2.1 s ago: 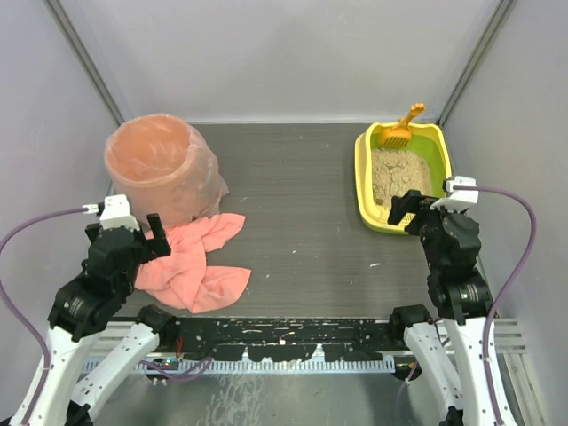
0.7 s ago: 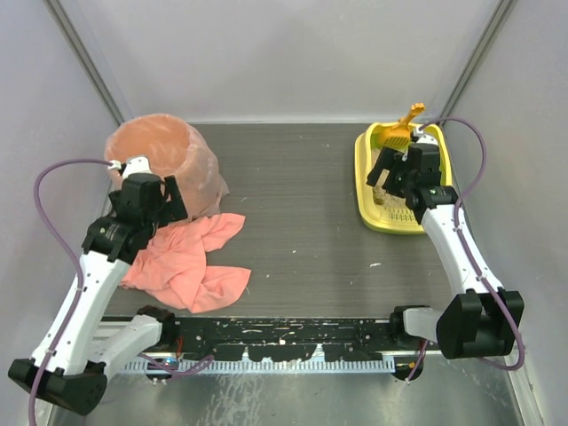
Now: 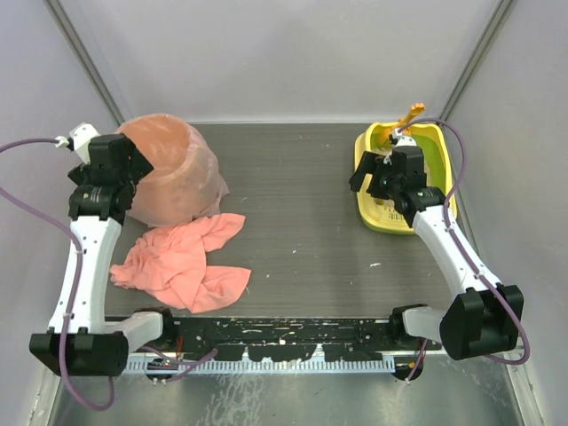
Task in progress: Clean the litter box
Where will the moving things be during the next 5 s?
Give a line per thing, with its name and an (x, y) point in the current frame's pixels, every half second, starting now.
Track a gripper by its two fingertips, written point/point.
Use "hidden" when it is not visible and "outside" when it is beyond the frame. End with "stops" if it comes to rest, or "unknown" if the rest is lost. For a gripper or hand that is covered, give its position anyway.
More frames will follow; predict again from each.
bin lined with pink bag: (166, 170) (167, 170) (180, 167) (218, 161) (267, 152) (279, 150) stops
yellow and green litter box: (405, 178) (405, 178) (405, 178) (405, 178) (405, 178) (405, 178) (405, 178) (405, 178) (399, 193) (385, 211) (359, 224)
orange slotted scoop: (400, 129) (400, 129) (400, 129) (400, 129) (400, 129) (400, 129) (400, 129) (400, 129) (396, 141) (382, 157) (351, 170)
robot's left gripper: (107, 187)/(137, 163) (107, 189)/(129, 169) (129, 177)/(131, 175) (186, 156)/(188, 155) (231, 136)/(233, 135) (223, 132)/(249, 124) (180, 139)/(214, 127) (163, 183)/(198, 175) (163, 188)/(198, 181) (156, 194)/(192, 187) (149, 200)/(186, 193)
robot's right gripper: (351, 181)/(380, 188) (350, 182)/(379, 187) (349, 185)/(377, 190) (350, 186)/(378, 191) (354, 188)/(383, 193) (363, 188)/(393, 195) (361, 180)/(384, 185) (364, 187)/(373, 189) (360, 198)/(369, 199) (341, 226)/(350, 226) (317, 247)/(325, 245)

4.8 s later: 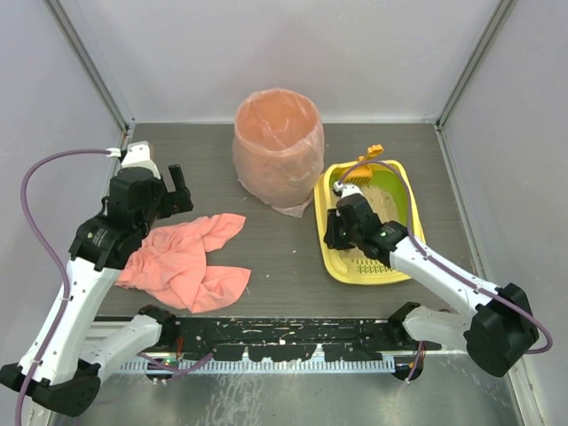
bin lined with pink bag: (279, 150) (275, 146) (262, 142) (257, 142) stops
yellow and green litter box: (368, 223) (338, 228) (304, 230) (299, 231) stops
orange slotted scoop: (362, 168) (325, 175) (286, 178) (273, 181) (273, 181) (273, 181) (273, 181) (273, 180) (276, 179) (283, 179) (296, 202)
robot's left gripper: (150, 198)/(187, 191) (148, 204)/(185, 197) (148, 206)/(185, 199) (148, 209)/(185, 202) (146, 223)/(182, 218) (143, 228)/(180, 223) (144, 227)/(181, 223) (145, 227)/(181, 224) (145, 227)/(182, 224) (146, 227)/(182, 223) (184, 201)/(215, 209)
robot's right gripper: (325, 240)/(333, 239) (297, 255)/(304, 251) (265, 261)/(272, 256) (266, 258)/(284, 246) (277, 214)/(302, 202) (281, 181)/(302, 175) (272, 178)/(288, 173) (271, 170)/(283, 166) (273, 168)/(281, 165) (282, 168)/(291, 164) (290, 195)/(297, 187)

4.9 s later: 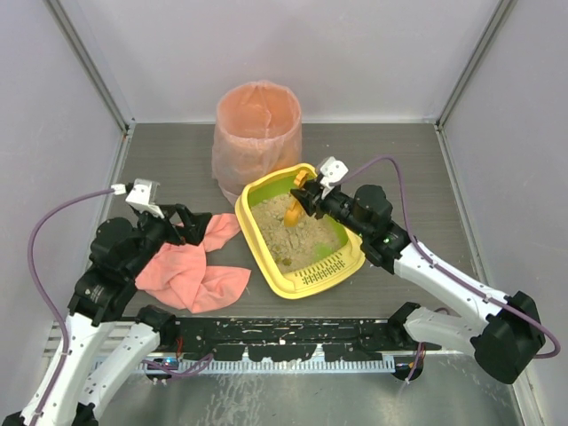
orange slotted scoop: (296, 201) (294, 213) (294, 214) (294, 214) (293, 215) (294, 217) (296, 213) (298, 205) (294, 206) stops
robot's left gripper: (179, 206)/(210, 212) (231, 179)/(247, 198) (261, 186)/(266, 201) (283, 194)/(284, 212) (288, 202)/(287, 218) (288, 212)/(288, 214) (287, 208)/(287, 210) (291, 200)/(292, 202) stops
robot's right gripper: (291, 190)/(298, 182) (285, 205)/(290, 195) (284, 207)/(287, 195) (284, 207)/(287, 195) (282, 209)/(285, 198) (282, 210)/(284, 199) (286, 209)/(296, 182) (296, 189)/(317, 173) (294, 185)/(314, 175) (296, 181)/(311, 176) (291, 189)/(307, 184)

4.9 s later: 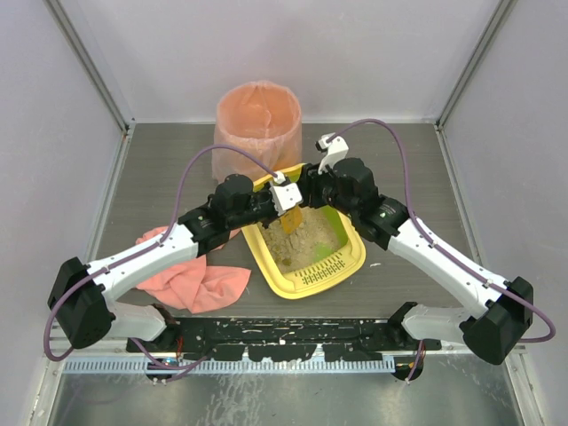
orange slotted scoop: (292, 209) (292, 209) (297, 203) (314, 200) (322, 197) (322, 195) (323, 193) (319, 195) (315, 199) (313, 206) (312, 214)
robot's left gripper: (291, 202)/(292, 204) (290, 202)/(291, 204) (272, 186)/(292, 216) (213, 209)/(245, 222) (198, 235)/(231, 239) (197, 238)/(230, 241) (210, 222)/(243, 224) (225, 218)/(257, 221) (239, 219)/(265, 224) (246, 220)/(268, 225) (250, 221)/(264, 224)
robot's right gripper: (291, 189)/(306, 184) (296, 189)/(302, 187) (302, 187)/(308, 185) (316, 187)/(323, 185) (315, 187)/(322, 184) (309, 180)/(316, 177) (311, 181)/(317, 177) (305, 184)/(311, 180) (300, 185)/(306, 182) (308, 189)/(314, 188) (317, 199)/(323, 200)

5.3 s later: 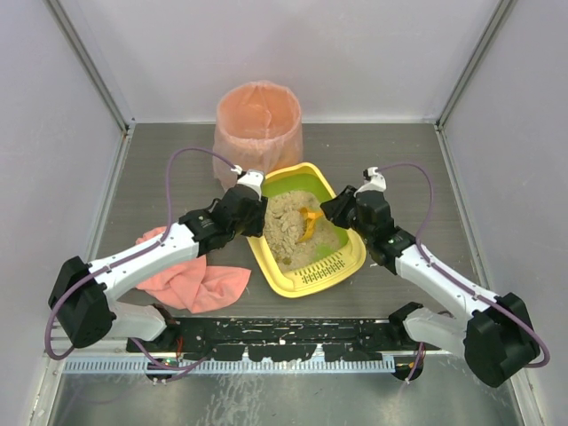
orange slotted scoop: (310, 220) (306, 224) (307, 224) (308, 223) (312, 218) (317, 212) (320, 206) (317, 204) (311, 210) (316, 206) (315, 207)
robot's left gripper: (251, 220)/(264, 223) (251, 219)/(263, 222) (252, 220)/(268, 224) (251, 220)/(272, 226) (241, 206)/(271, 214) (222, 201)/(254, 209) (213, 195)/(246, 205) (212, 196)/(245, 207) (207, 197)/(240, 208) (203, 197)/(237, 207) (199, 196)/(233, 205)
robot's right gripper: (322, 206)/(327, 208) (324, 213)/(328, 216) (328, 218)/(332, 220) (330, 214)/(334, 216) (335, 212)/(339, 215) (347, 203)/(350, 206) (355, 202)/(355, 205) (356, 198)/(355, 201) (350, 202)/(349, 205) stops

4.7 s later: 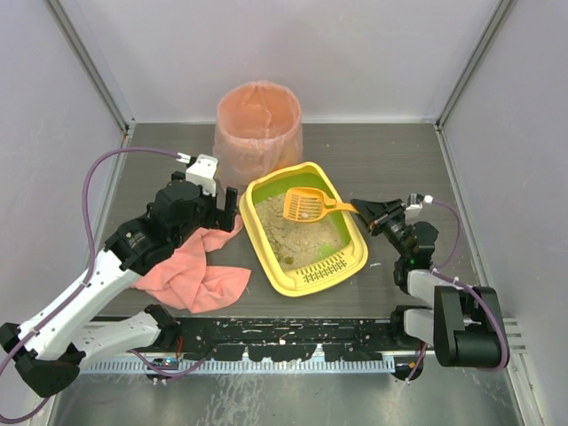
orange slotted scoop: (317, 205) (312, 209) (316, 168) (304, 118) (294, 101) (285, 96) (276, 91) (317, 116) (326, 196) (323, 205) (317, 196)
robot's left gripper: (201, 196)/(235, 207) (197, 196)/(232, 205) (175, 195)/(212, 198) (172, 196)/(208, 197) (171, 197)/(208, 198) (173, 198)/(209, 199) (174, 199)/(210, 200) (187, 201)/(220, 204) (196, 205)/(227, 205) (219, 198)/(248, 199) (245, 203)/(269, 206)
robot's right gripper: (353, 200)/(352, 203) (349, 200)/(349, 203) (356, 162)/(356, 166) (345, 107)/(346, 111) (315, 84)/(319, 85) (280, 87)/(285, 83) (269, 90)/(275, 85) (334, 86)/(342, 87) (336, 180)/(343, 179) (322, 187)/(329, 186) (315, 177)/(322, 176)

